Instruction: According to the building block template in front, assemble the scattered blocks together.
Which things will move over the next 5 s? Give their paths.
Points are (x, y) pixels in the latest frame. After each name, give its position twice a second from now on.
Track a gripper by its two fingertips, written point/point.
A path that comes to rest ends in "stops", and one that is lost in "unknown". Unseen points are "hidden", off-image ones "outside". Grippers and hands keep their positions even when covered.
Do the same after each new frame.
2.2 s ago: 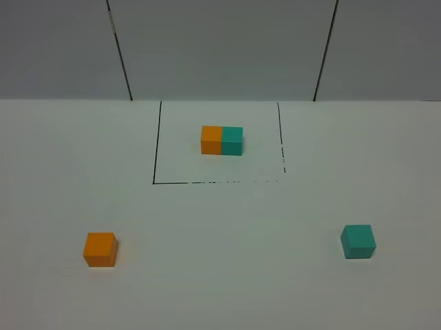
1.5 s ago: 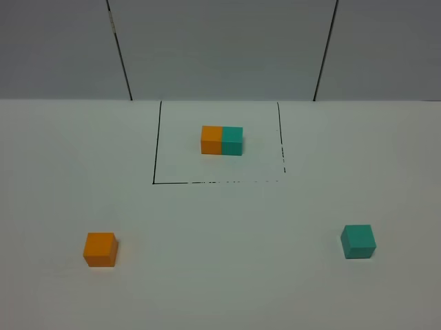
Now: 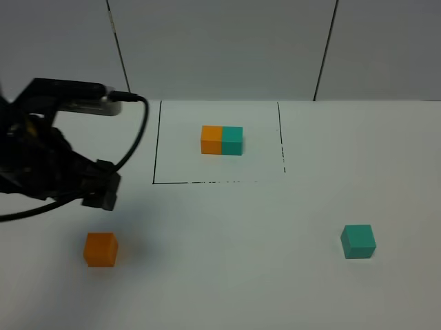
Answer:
orange cube: (101, 250) (101, 250) (101, 250) (101, 250) (101, 250) (101, 250) (101, 250) (102, 251) (85, 245) (109, 229) (141, 211)
left gripper: (43, 199)/(109, 209) (64, 212)/(126, 218) (69, 234)/(128, 236) (74, 255)/(130, 257) (80, 263)/(133, 265) (82, 266)/(131, 267) (84, 270)/(127, 270) (89, 273)/(120, 274) (67, 263)/(96, 270) (90, 248)/(113, 245) (122, 233)/(138, 216)

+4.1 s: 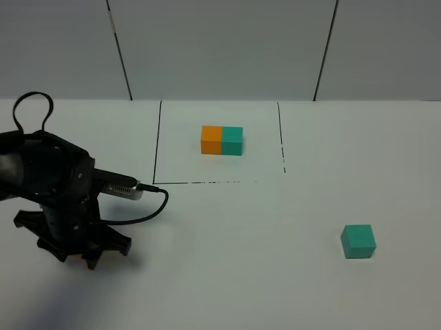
orange cube: (82, 243) (114, 226) (146, 208) (179, 198) (212, 215) (213, 218) (217, 215) stops
left gripper: (63, 261)/(92, 269) (95, 246)/(117, 240) (127, 231)/(142, 212) (160, 222)/(169, 192) (189, 236)/(201, 205) (194, 240)/(204, 209) (198, 239)/(208, 206) (198, 239)/(208, 206) (202, 242)/(209, 201) (202, 234)/(207, 191) (164, 191)/(159, 155)

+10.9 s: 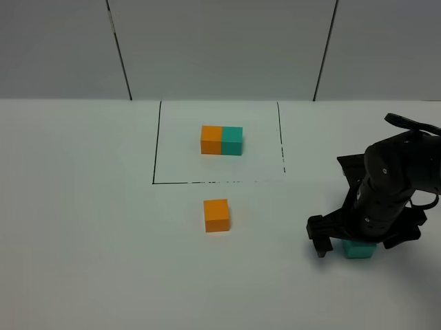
teal cube: (358, 241) (358, 241) (358, 244) (340, 229) (297, 198) (266, 206) (251, 213) (245, 215) stops
right gripper: (321, 257)/(387, 247) (323, 258)/(382, 253) (335, 263)/(376, 258) (333, 254)/(353, 237) (301, 235)/(303, 198) (275, 238)/(273, 202) (260, 242)/(258, 206) (255, 243)/(252, 207) stops

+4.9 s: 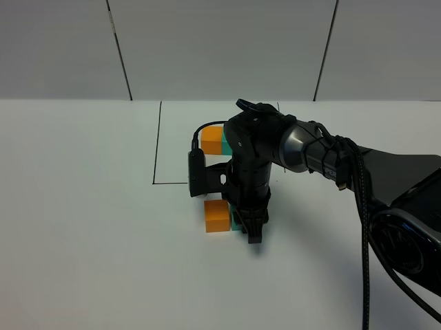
orange cube: (217, 215) (218, 215) (217, 214) (212, 212) (207, 210) (203, 208) stops
teal cube: (243, 214) (243, 214) (241, 213) (236, 212) (231, 210) (227, 209) stops
right gripper: (255, 242)/(252, 206) (254, 242)/(251, 206) (252, 241)/(249, 206) (246, 226)/(248, 190) (239, 210)/(247, 175) (234, 198)/(245, 163) outside outside outside outside outside

